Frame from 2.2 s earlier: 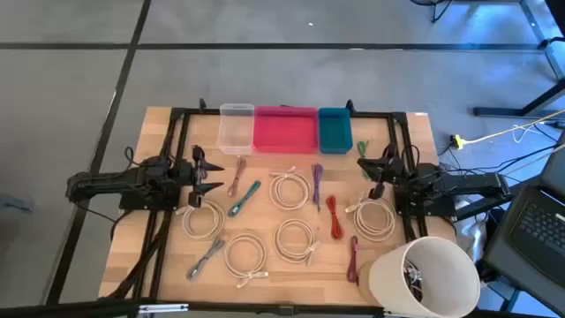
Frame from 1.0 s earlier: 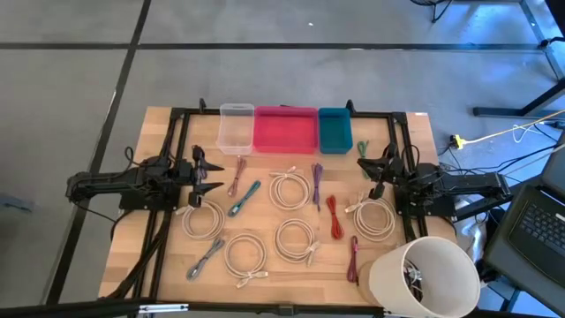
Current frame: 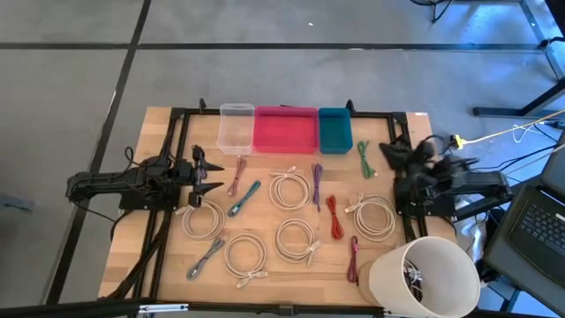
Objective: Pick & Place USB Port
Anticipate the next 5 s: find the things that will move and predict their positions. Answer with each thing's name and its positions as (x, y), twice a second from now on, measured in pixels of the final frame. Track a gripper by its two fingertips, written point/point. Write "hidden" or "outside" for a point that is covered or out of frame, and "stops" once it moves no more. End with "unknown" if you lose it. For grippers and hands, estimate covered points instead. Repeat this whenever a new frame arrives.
green cable: (365, 159) (365, 159) (365, 159) (365, 159) (365, 159) (365, 159) (368, 156) (372, 152) (372, 147) (358, 140) (344, 133)
robot's left gripper: (225, 171)/(224, 184) (218, 161)/(217, 174) (189, 122)/(190, 127) (186, 119)/(187, 122) stops
robot's right gripper: (380, 145)/(380, 143) (364, 125)/(365, 123) (373, 155)/(375, 155) (378, 164)/(381, 163) (362, 162)/(371, 159) (361, 161)/(368, 158) (363, 166)/(370, 162) (377, 167)/(378, 166) (370, 143)/(371, 143) (349, 122)/(349, 122) (334, 130)/(334, 130)

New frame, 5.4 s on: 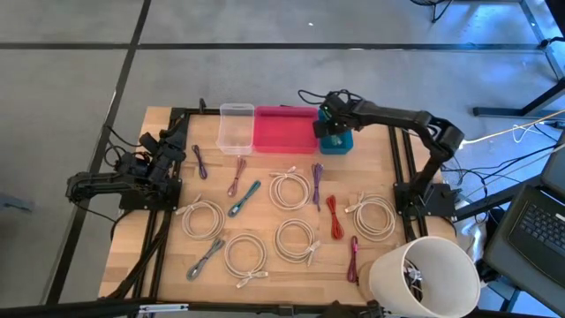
coiled white cable: (290, 190) (290, 190) (290, 190) (290, 190) (290, 190) (290, 190) (290, 190) (290, 190) (291, 189) (295, 187) (293, 176)
robot's left gripper: (185, 119)/(188, 123) (185, 119)/(188, 123) (186, 119)/(187, 122) (188, 120)/(187, 122) (188, 120)/(187, 122) (185, 119)/(185, 119) (187, 120)/(186, 120) (194, 124)/(194, 125) (200, 128)/(200, 130) stops
robot's right gripper: (331, 129)/(331, 129) (327, 138)/(327, 138) (326, 139)/(327, 139) (322, 141)/(330, 139) (332, 125)/(341, 121) (338, 145)/(346, 140) (335, 186)/(343, 183) (287, 197)/(292, 192) (285, 212)/(287, 205) (288, 204)/(290, 196) (289, 201)/(289, 201)

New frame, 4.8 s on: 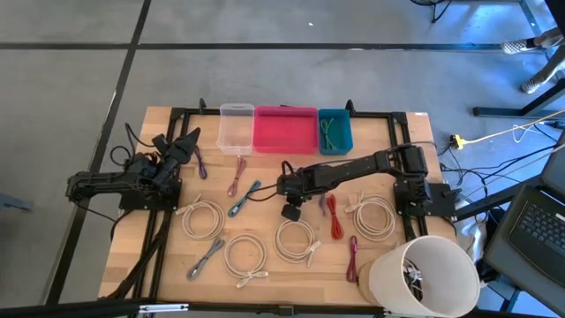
coiled white cable: (298, 186) (286, 161) (288, 121) (283, 118) (279, 128) (283, 131) (280, 132) (276, 134) stops
robot's right gripper: (289, 200)/(289, 199) (280, 185)/(280, 185) (276, 126)/(276, 126) (272, 123)/(273, 123) (270, 135)/(270, 135) (273, 139)/(273, 139) (270, 141)/(270, 141) (264, 144)/(264, 144) (265, 143)/(267, 138) (278, 145)/(281, 139) (298, 167)/(301, 162)

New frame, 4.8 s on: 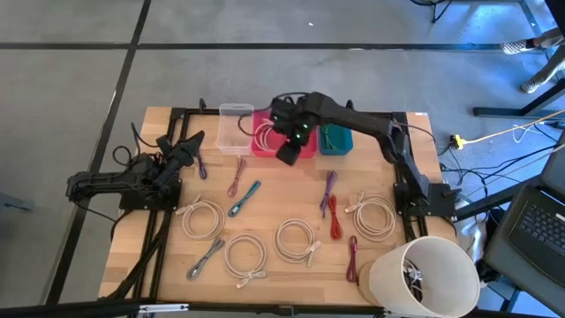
dark purple cable: (200, 162) (200, 162) (200, 162) (200, 162) (200, 162) (200, 162) hidden hidden (210, 124) (217, 122) (226, 119)
robot's left gripper: (204, 132)/(205, 134) (215, 144)/(214, 149) (199, 159)/(205, 163) (189, 164)/(197, 165) (197, 165)/(206, 166) (194, 166)/(202, 168) (197, 173)/(204, 174) (196, 172)/(197, 172) (209, 145)/(209, 145) (232, 125)/(233, 125) (229, 129)/(230, 129)
robot's right gripper: (291, 155)/(294, 150) (300, 169)/(304, 164) (306, 153)/(311, 149) (306, 151)/(311, 147) (307, 151)/(311, 146) (307, 150)/(311, 145) (307, 150)/(311, 145) (307, 150)/(311, 145) (307, 148)/(311, 143) (340, 114)/(345, 110) (376, 110)/(381, 106)

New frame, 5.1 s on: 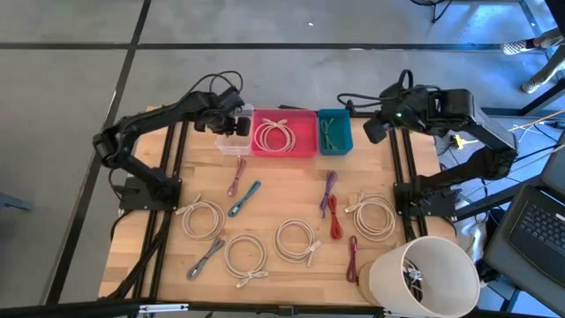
dark purple cable: (228, 118) (228, 122) (229, 126) stops
robot's left gripper: (230, 131)/(231, 131) (229, 134)/(229, 134) (229, 138)/(230, 138) (232, 144)/(233, 144) (230, 136)/(238, 137) (226, 123)/(235, 124) (224, 157)/(229, 162) (235, 144)/(240, 152) (233, 118)/(240, 128) (232, 112)/(239, 123) (232, 111)/(239, 121)
robot's right gripper: (376, 112)/(381, 108) (375, 116)/(380, 112) (374, 116)/(379, 111) (374, 116)/(379, 112) (374, 116)/(379, 112) (374, 116)/(379, 111) (374, 116)/(379, 111) (362, 160)/(366, 157) (341, 185)/(346, 184) (326, 186)/(332, 186) (325, 191)/(334, 191)

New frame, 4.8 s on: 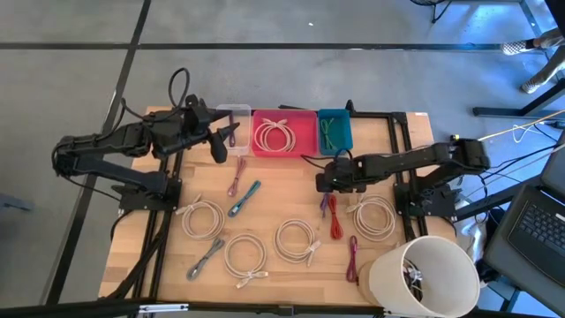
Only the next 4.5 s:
light purple cable: (328, 191) (328, 191) (322, 192) (319, 156) (332, 120) (335, 119) (335, 123) (335, 125) (334, 125) (331, 130)
robot's right gripper: (325, 188)/(334, 189) (325, 191)/(332, 191) (324, 190)/(325, 190) (315, 158)/(316, 158) (332, 112)/(333, 112) (332, 119)/(332, 119) (332, 124)/(333, 124) (334, 125)/(335, 125) (333, 124)/(333, 124) (331, 130)/(331, 130)

